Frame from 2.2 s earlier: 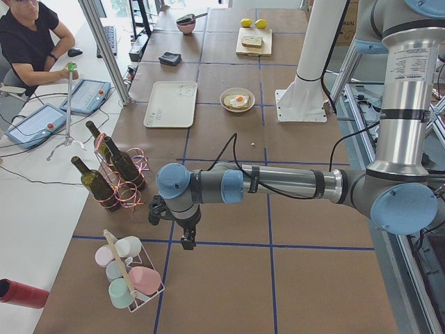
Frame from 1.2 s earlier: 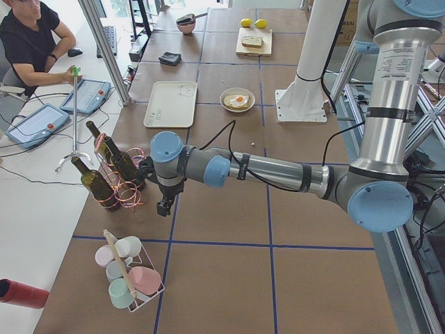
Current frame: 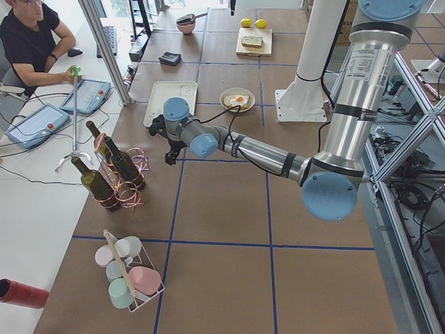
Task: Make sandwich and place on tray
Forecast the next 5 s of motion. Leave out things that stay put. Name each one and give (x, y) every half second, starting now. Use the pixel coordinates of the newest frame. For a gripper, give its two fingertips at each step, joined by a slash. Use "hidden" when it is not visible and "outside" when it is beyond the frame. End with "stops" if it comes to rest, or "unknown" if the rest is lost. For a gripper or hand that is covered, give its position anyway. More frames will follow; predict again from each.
plain bread slice: (252, 42) (252, 42) (252, 42) (252, 42) (252, 42) (252, 42) (251, 42) (251, 42) (250, 42) (242, 50) (232, 61)
robot's left gripper: (174, 163)/(185, 147) (181, 152)/(190, 135) (184, 147)/(192, 131) stops
robot's right gripper: (233, 18)/(234, 14) (243, 27)/(244, 23) (249, 36)/(250, 32) (252, 41)/(252, 37) (252, 42)/(253, 39) (253, 42)/(253, 39) (254, 42)/(254, 40) (254, 41)/(254, 41) (252, 41)/(252, 40) (244, 41)/(244, 41) (227, 54)/(228, 54)

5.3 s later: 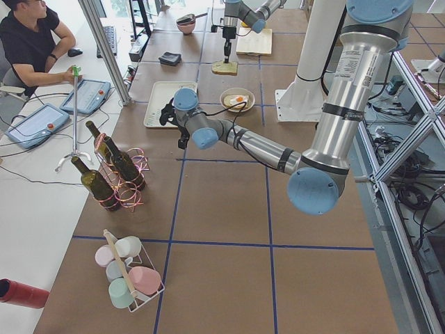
plain bread slice: (225, 68) (234, 89) (236, 96) (236, 98) (236, 98) (236, 98) (236, 98) (236, 98) (236, 98) (235, 95) (224, 87)
round plate with bread and fried egg: (237, 100) (237, 100) (237, 100) (237, 100) (237, 100) (237, 100) (237, 100) (237, 100) (237, 100) (236, 96) (225, 88)
robot's left gripper: (185, 146)/(192, 130) (190, 143)/(196, 126) (191, 143)/(197, 126) (195, 137)/(200, 120) (210, 123)/(212, 108) (227, 115)/(228, 106) (237, 115)/(238, 108) (239, 115)/(240, 110) (239, 114)/(239, 111) (238, 108)/(238, 108) (229, 99)/(229, 98)
robot's right gripper: (227, 66)/(227, 65) (236, 85)/(236, 85) (238, 93)/(238, 92) (237, 93)/(237, 91) (228, 76)/(230, 71) (221, 60)/(222, 53) (220, 51)/(221, 44) (219, 47)/(220, 41) (220, 46)/(220, 40) (221, 43)/(221, 36) (224, 33)/(222, 26)

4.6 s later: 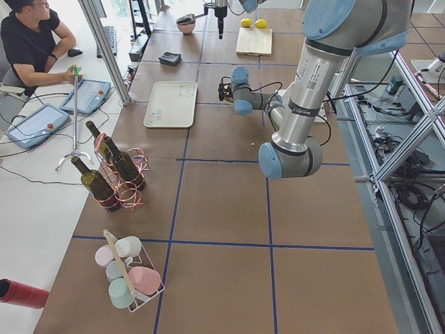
plain bread slice: (235, 94) (218, 86) (195, 86) (182, 91) (169, 97) (165, 99) stops
round plate with bread and fried egg: (236, 95) (220, 88) (197, 88) (184, 93) (172, 98) (168, 100) stops
robot's left gripper: (237, 107)/(237, 106) (225, 98)/(225, 97) (205, 97)/(205, 97) (189, 104)/(188, 103) (183, 107)/(182, 107) (182, 108)/(180, 106) (189, 117)/(181, 104) (190, 126)/(188, 112) (176, 144)/(182, 131) (160, 173)/(172, 159) (168, 200)/(180, 181)
robot's right gripper: (221, 41)/(221, 34) (224, 31)/(222, 24) (226, 21)/(223, 15) (225, 16)/(223, 11) (224, 14)/(222, 9) (223, 13)/(222, 8) (223, 13)/(222, 8) (223, 13)/(222, 7) (223, 12)/(222, 6) stops

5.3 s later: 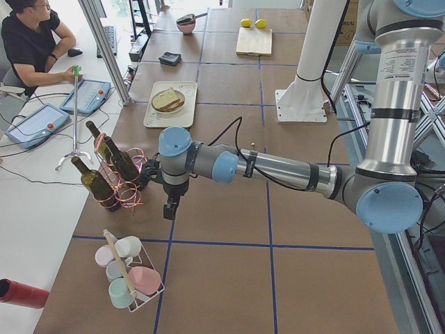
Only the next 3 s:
robot's left gripper: (172, 217)/(181, 196) (183, 233)/(188, 210) (191, 245)/(197, 221) (192, 244)/(198, 220) (190, 243)/(196, 218) stops

